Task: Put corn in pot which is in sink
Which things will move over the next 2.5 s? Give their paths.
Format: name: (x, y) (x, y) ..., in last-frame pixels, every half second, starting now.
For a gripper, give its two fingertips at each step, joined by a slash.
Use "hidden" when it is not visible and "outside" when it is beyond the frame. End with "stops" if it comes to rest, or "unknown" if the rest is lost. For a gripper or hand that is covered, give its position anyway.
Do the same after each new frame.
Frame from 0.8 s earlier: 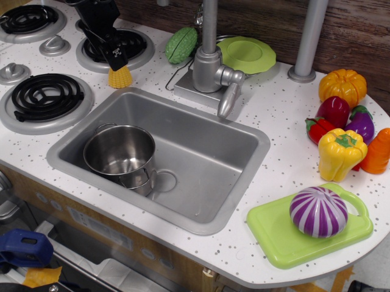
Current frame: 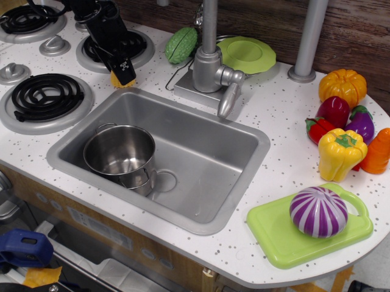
yellow toy corn: (122, 76) (124, 78) (118, 73) (109, 86) (106, 107) (114, 158)
black robot gripper: (128, 82)/(113, 69) (128, 81)/(115, 71) (122, 75)/(107, 67) (115, 88)/(97, 81) (113, 108)/(92, 103) (115, 117)/(87, 111)

